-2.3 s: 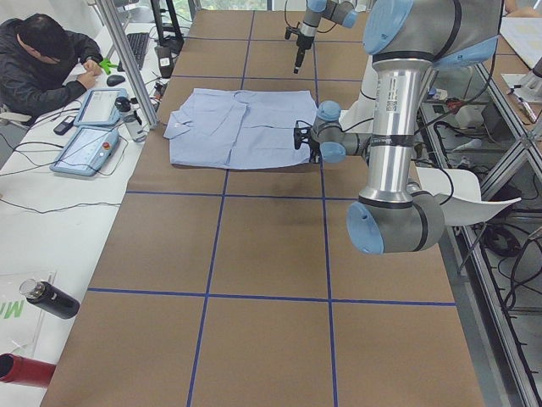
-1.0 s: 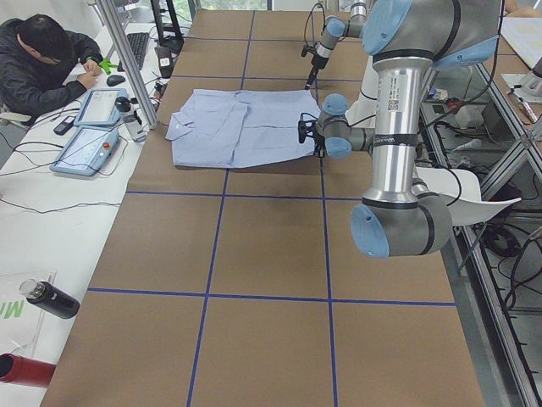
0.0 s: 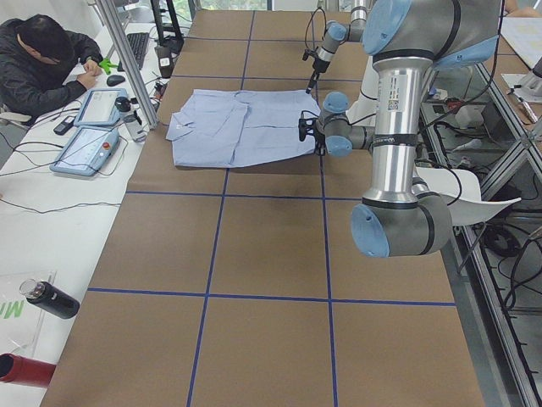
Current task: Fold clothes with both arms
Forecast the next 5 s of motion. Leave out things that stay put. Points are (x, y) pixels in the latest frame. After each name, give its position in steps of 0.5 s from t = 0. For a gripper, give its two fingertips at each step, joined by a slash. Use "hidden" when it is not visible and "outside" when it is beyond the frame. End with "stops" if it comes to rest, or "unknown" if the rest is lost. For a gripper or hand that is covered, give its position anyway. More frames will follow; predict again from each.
light blue shirt: (244, 128) (248, 127) (254, 125) (273, 120) (266, 123) (259, 126) (252, 129) stops
robot's left gripper: (316, 152)/(316, 151) (317, 151)/(317, 150) (328, 134)/(328, 133) (342, 112)/(342, 112) (304, 119)/(304, 118) (267, 122)/(267, 121) (246, 126)/(246, 125) (230, 139)/(230, 138) (222, 155)/(222, 154) (220, 157)/(223, 147) (229, 158)/(234, 141)
robot's right gripper: (308, 94)/(308, 91) (308, 89)/(308, 89) (313, 70)/(313, 70) (322, 44)/(322, 44) (299, 59)/(299, 59) (277, 60)/(277, 60) (260, 59)/(260, 59) (246, 69)/(246, 68) (238, 80)/(239, 80) (233, 82)/(237, 76) (236, 76)/(241, 69)

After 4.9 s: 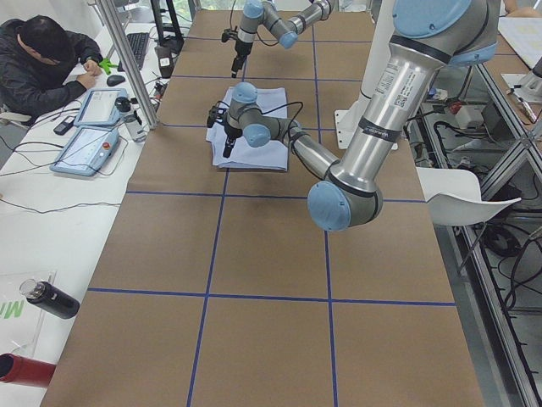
light blue shirt: (248, 128) (248, 128) (248, 128) (248, 128) (248, 128) (248, 128) (248, 128) (249, 128) (246, 131) (240, 135) (235, 140)
robot's left gripper: (226, 157)/(232, 140) (247, 170)/(253, 152) (270, 172)/(274, 154) (278, 169)/(281, 155) (280, 170)/(282, 158) (280, 170)/(283, 158) (281, 170)/(283, 159) (283, 167)/(284, 162) (284, 165)/(284, 164) (267, 174)/(267, 174) (207, 181)/(207, 181)
robot's right gripper: (235, 78)/(240, 70) (244, 65)/(247, 57) stops

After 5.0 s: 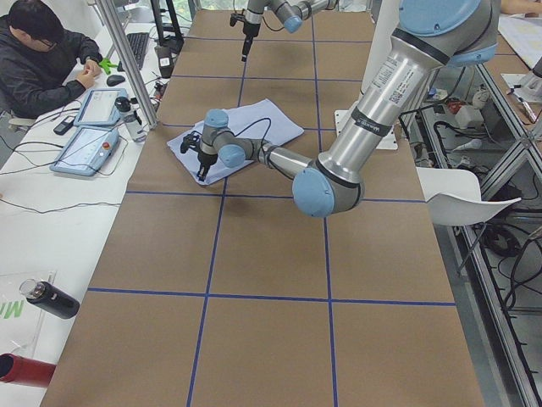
light blue shirt: (235, 140) (231, 141) (229, 142) (227, 142) (227, 142) (227, 142) (227, 141) (228, 141) (229, 140) (237, 138) (245, 135)
robot's left gripper: (203, 180)/(203, 180) (179, 163)/(179, 162) (187, 163)/(195, 151) (206, 158)/(214, 141) (214, 159)/(221, 143) (215, 160)/(222, 143) (215, 160)/(222, 144) (215, 160)/(222, 144) (216, 159)/(223, 142) (222, 156)/(228, 140) (239, 149)/(244, 132)
robot's right gripper: (244, 62)/(247, 55) (244, 62)/(247, 55) (247, 75)/(251, 68) (254, 94)/(262, 88) (258, 104)/(267, 99) (263, 107)/(271, 103) (265, 109)/(272, 106) (268, 109)/(270, 108) (271, 103)/(272, 103) (290, 101)/(290, 101) (291, 102)/(295, 100)

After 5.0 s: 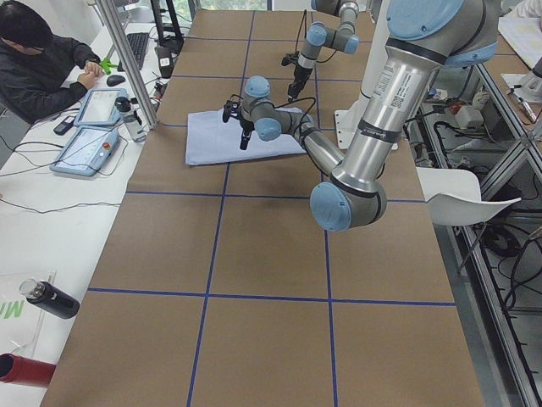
robot's left gripper: (242, 149)/(247, 132) (275, 150)/(276, 132) (296, 153)/(293, 136) (301, 154)/(298, 139) (308, 154)/(304, 140) (312, 154)/(309, 142) (311, 152)/(309, 143) (310, 152)/(308, 144) (308, 150)/(307, 147) stops
robot's right gripper: (291, 102)/(295, 99) (283, 95)/(291, 88) (281, 93)/(288, 86) (281, 93)/(288, 86) (281, 93)/(288, 86) (281, 93)/(288, 86) (281, 93)/(288, 86) (281, 93)/(288, 86) (282, 93)/(289, 86) (286, 97)/(293, 90) (291, 103)/(299, 98)

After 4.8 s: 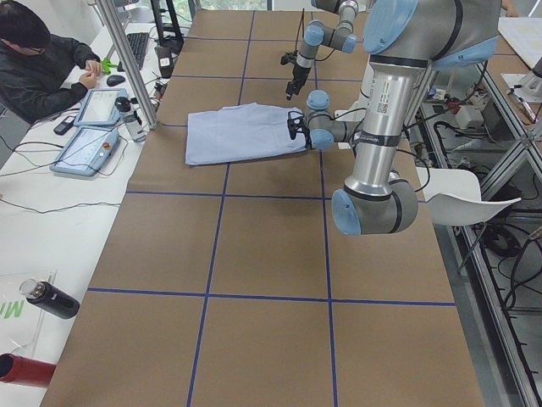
light blue shirt: (246, 134) (246, 134) (246, 134) (246, 134) (246, 134) (246, 134) (246, 134) (246, 134) (254, 130) (262, 126) (268, 124)
robot's left gripper: (307, 147)/(307, 147) (308, 146)/(308, 146) (308, 146)/(308, 145) (308, 145)/(308, 145) (308, 145)/(308, 145) (308, 145)/(308, 145) (308, 145)/(308, 145) (308, 145)/(308, 145) (308, 144)/(308, 144) (312, 127)/(312, 127) (321, 106)/(321, 106)
robot's right gripper: (289, 100)/(297, 95) (292, 105)/(300, 100) (291, 107)/(299, 103) (291, 109)/(298, 104) (290, 111)/(296, 107) (291, 111)/(297, 108) (291, 112)/(297, 108) (292, 112)/(295, 110) (293, 109)/(293, 109) (301, 92)/(302, 92) (319, 69)/(320, 69)

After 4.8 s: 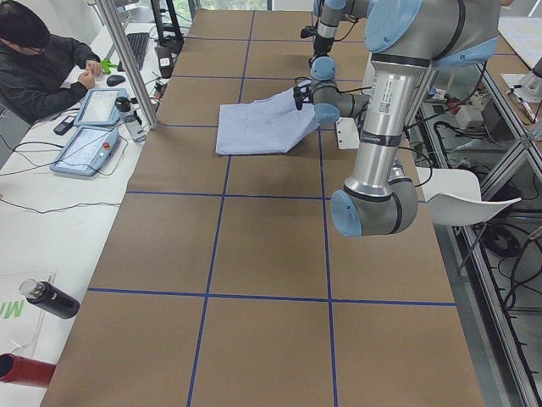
light blue shirt: (267, 124) (270, 124) (273, 124) (268, 125) (262, 125) (259, 125) (255, 124) stops
robot's left gripper: (318, 114)/(318, 114) (315, 108)/(315, 108) (288, 114)/(288, 113) (265, 121)/(265, 121) (252, 124)/(252, 124) (245, 128)/(245, 128) (237, 131)/(237, 130) (227, 135)/(229, 122) (228, 141)/(234, 125) stops
robot's right gripper: (314, 78)/(314, 78) (317, 72)/(317, 72) (296, 81)/(296, 81) (279, 85)/(279, 85) (264, 92)/(264, 92) (255, 91)/(255, 91) (249, 93)/(249, 93) (240, 94)/(248, 87) (245, 98)/(254, 90) (261, 112)/(268, 101) (273, 120)/(278, 108)

